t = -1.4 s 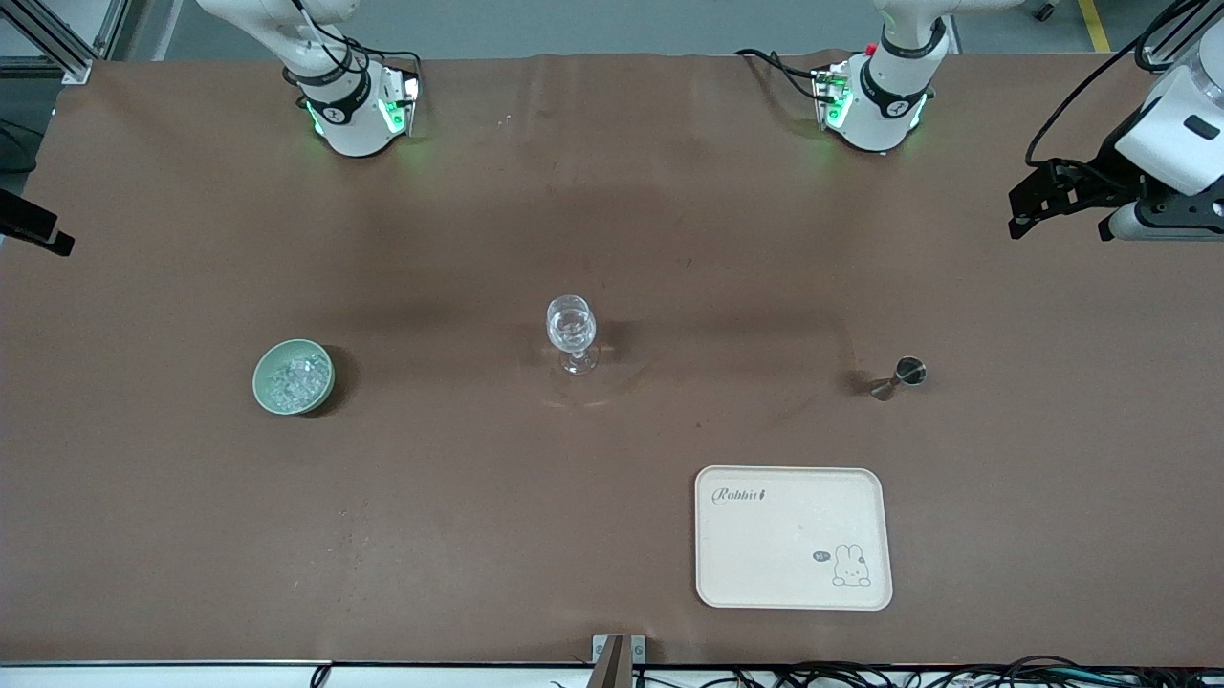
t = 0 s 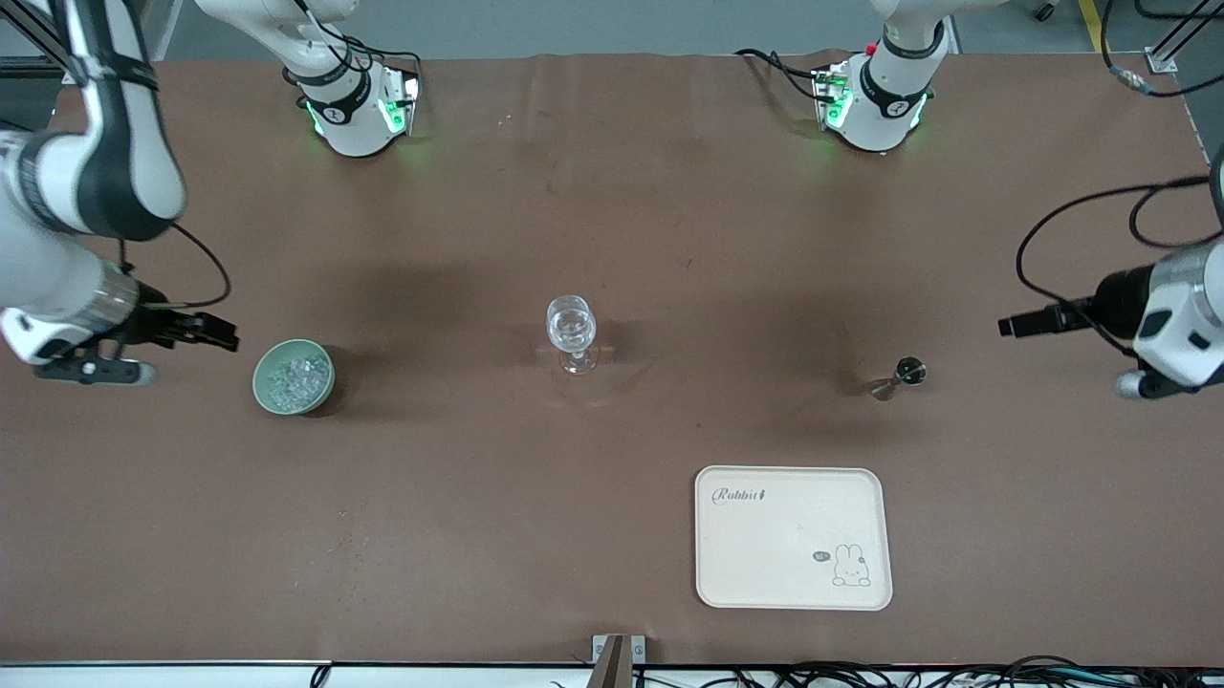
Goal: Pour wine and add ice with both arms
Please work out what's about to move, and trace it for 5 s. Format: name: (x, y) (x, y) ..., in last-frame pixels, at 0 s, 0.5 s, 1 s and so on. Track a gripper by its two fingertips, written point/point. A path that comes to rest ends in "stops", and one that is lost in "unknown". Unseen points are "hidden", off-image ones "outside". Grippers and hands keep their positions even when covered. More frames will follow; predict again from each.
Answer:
metal jigger: (899, 378) (899, 378) (899, 378) (899, 378) (899, 378) (897, 378) (895, 380) (895, 380) (895, 380) (880, 382) (815, 383)
robot's left gripper: (1002, 327)/(1057, 315) (970, 396)/(997, 354) (933, 411)/(944, 364) (910, 412)/(916, 370) (894, 407)/(900, 370) (886, 398)/(892, 368) (886, 394)/(890, 371) (884, 389)/(887, 373) (883, 388)/(885, 377) (866, 389)/(869, 377) (802, 398)/(805, 385)
robot's right gripper: (165, 339)/(225, 343) (239, 359)/(291, 360) (265, 364)/(305, 365) (275, 364)/(305, 365) (282, 364)/(302, 365) (283, 364)/(302, 364) (286, 365)/(299, 365) (256, 368)/(271, 368) (181, 345)/(198, 346) (73, 272)/(93, 273) (49, 245)/(71, 247)

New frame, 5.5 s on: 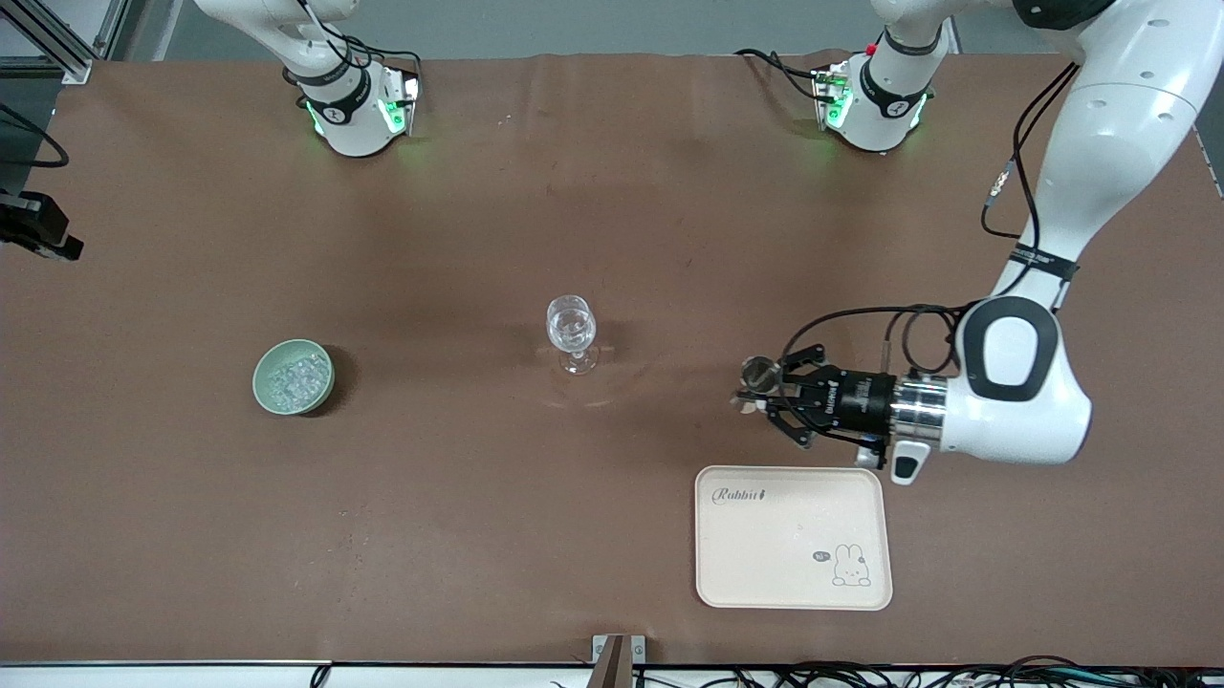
metal jigger: (753, 382) (677, 356) (636, 318) (612, 307) (599, 304) (596, 305) (592, 306) (591, 307) (595, 315) (629, 344) (706, 402)
robot's left gripper: (738, 394)/(741, 380) (668, 370)/(671, 355) (632, 334)/(635, 321) (621, 326)/(623, 313) (609, 323)/(611, 310) (609, 324)/(611, 311) (608, 325)/(610, 312) (605, 324)/(607, 311) (609, 331)/(610, 319) (622, 351)/(623, 337) (718, 424)/(717, 410)
robot's right gripper: (51, 248)/(73, 249) (51, 248)/(73, 249) (52, 248)/(73, 249) (53, 247)/(74, 249) (54, 247)/(75, 249) (54, 247)/(76, 249) (54, 247)/(76, 249) (54, 247)/(76, 249) (54, 247)/(76, 249) (57, 247)/(79, 249) (174, 242)/(195, 244)

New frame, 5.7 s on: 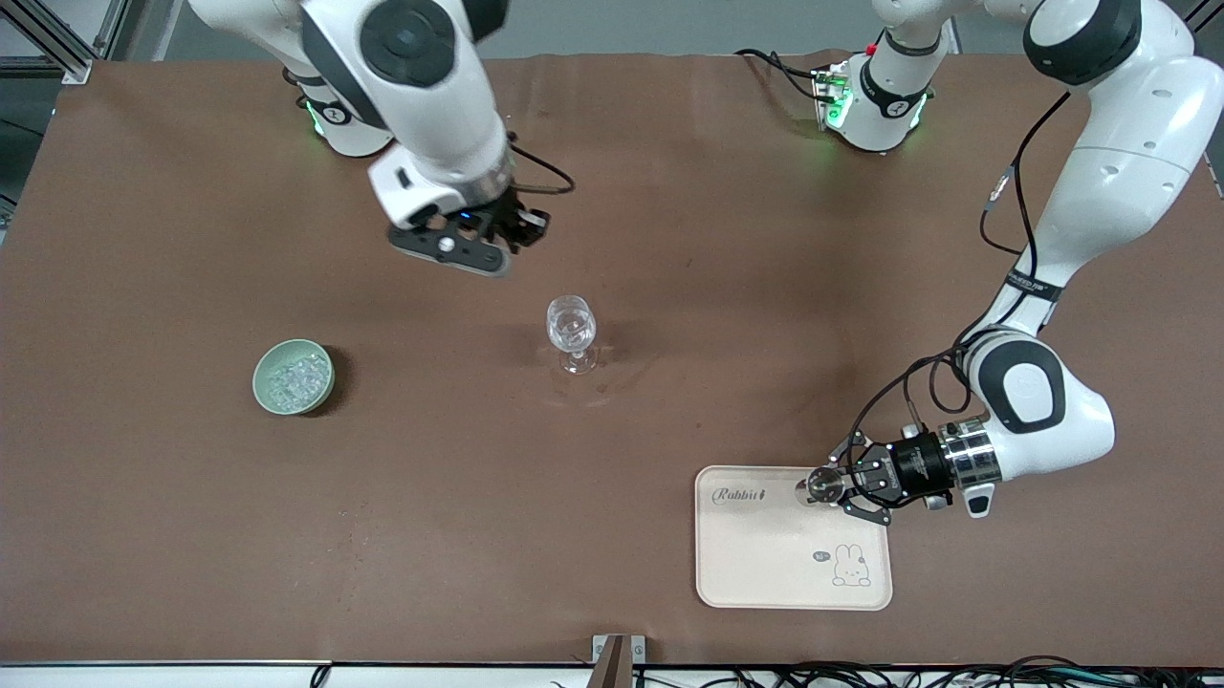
robot's left gripper: (809, 501)/(804, 487) (821, 516)/(816, 503) (819, 516)/(814, 503) (821, 515)/(817, 503) (841, 535)/(823, 488) (912, 527)/(901, 472) (953, 466)/(982, 421) (984, 380)/(1054, 361) (994, 316)/(1079, 310) (1018, 241)/(1102, 234) (1007, 217)/(1089, 214)
robot's right gripper: (495, 240)/(512, 244) (550, 278)/(566, 282) (562, 298)/(577, 302) (558, 302)/(573, 307) (557, 302)/(572, 306) (553, 301)/(576, 308) (535, 295)/(588, 311) (395, 295)/(464, 314) (135, 282)/(219, 303) outside/(77, 279) outside/(71, 273)

